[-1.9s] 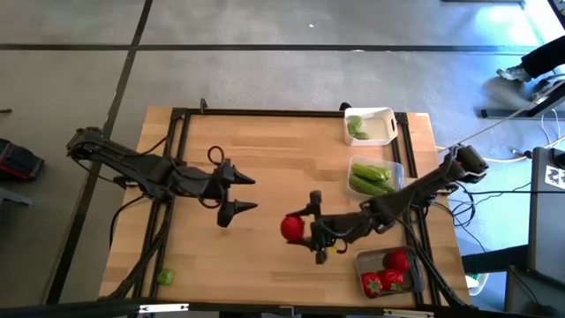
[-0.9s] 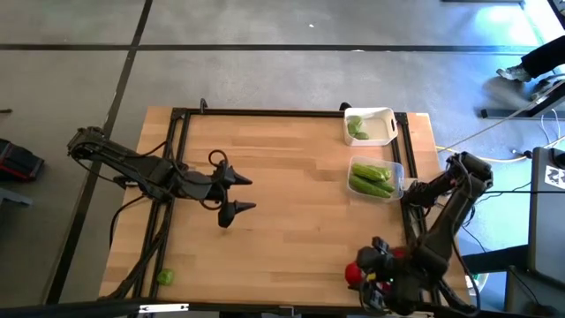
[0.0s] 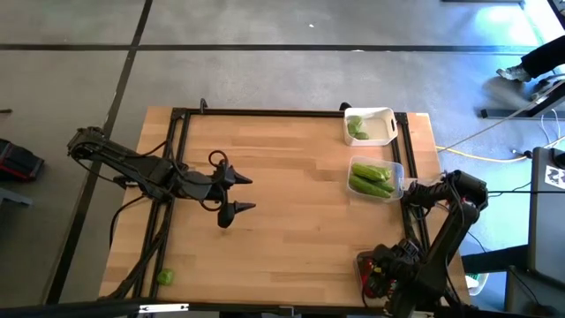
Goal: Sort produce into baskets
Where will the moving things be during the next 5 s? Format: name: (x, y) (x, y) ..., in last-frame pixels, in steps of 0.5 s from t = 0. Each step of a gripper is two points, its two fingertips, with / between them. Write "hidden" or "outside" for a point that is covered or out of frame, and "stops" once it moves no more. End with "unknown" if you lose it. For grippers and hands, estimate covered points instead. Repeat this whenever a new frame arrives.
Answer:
green brussels sprout: (166, 276) (166, 276) (166, 276) (166, 276) (166, 276) (166, 276) hidden hidden hidden hidden (213, 230)
robot's left gripper: (252, 183)/(255, 205) (252, 183)/(256, 205) (252, 185)/(254, 208) (235, 213)/(233, 236) (218, 237)/(216, 260) (196, 250)/(195, 272) (176, 260)/(177, 283) (165, 262)/(165, 285) (165, 264)/(165, 280) (180, 251)/(180, 262) (207, 230)/(208, 242)
robot's right gripper: (374, 266)/(384, 255) (375, 267)/(390, 251) (354, 274)/(365, 250) (335, 258)/(344, 233) (328, 244)/(336, 220) (325, 238)/(333, 214) (323, 233)/(330, 209) (321, 230)/(330, 207) (321, 230)/(330, 207) (320, 230)/(329, 206) (316, 222)/(328, 199)

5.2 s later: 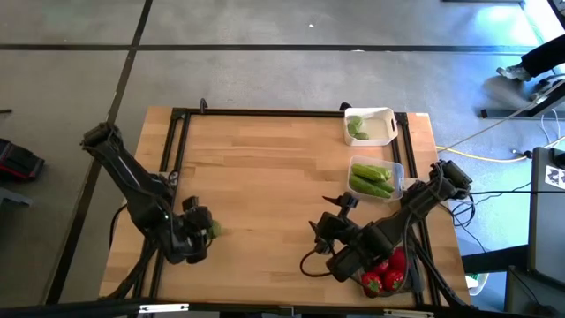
green brussels sprout: (213, 230) (233, 229) (250, 221) (265, 222) (273, 227) (277, 224) (295, 204) (321, 163) hidden hidden hidden
robot's left gripper: (213, 224)/(215, 236) (235, 225)/(235, 237) (252, 214)/(252, 226) (272, 223)/(271, 234) (277, 224)/(274, 236) (277, 215)/(274, 233) (254, 196)/(257, 215) (252, 192)/(256, 210) stops
robot's right gripper: (312, 221)/(324, 198) (296, 232)/(302, 206) (277, 237)/(279, 211) (270, 240)/(268, 215) (268, 234)/(267, 220) (269, 232)/(268, 222) (287, 207)/(289, 197) (323, 159)/(327, 151) (350, 128)/(356, 121) (367, 127)/(374, 122) (368, 134)/(376, 129)

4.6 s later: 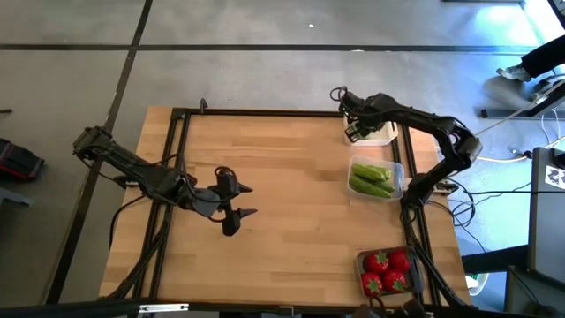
robot's left gripper: (252, 191)/(256, 210) (254, 191)/(259, 210) (254, 190)/(259, 208) (249, 190)/(250, 200) (250, 177)/(250, 178) (242, 172)/(242, 172) (236, 173)/(236, 173) (238, 182)/(238, 182) (233, 175)/(233, 175) (225, 173)/(225, 173) (221, 172)/(221, 172)
robot's right gripper: (367, 128)/(374, 124) (368, 134)/(376, 129) (368, 136)/(381, 128) (346, 140)/(354, 133) (320, 174)/(320, 171) (329, 177)/(329, 176) (341, 172)/(341, 171) (341, 176)/(341, 175) (343, 175)/(343, 174) (348, 172)/(348, 171) (351, 170)/(351, 169)

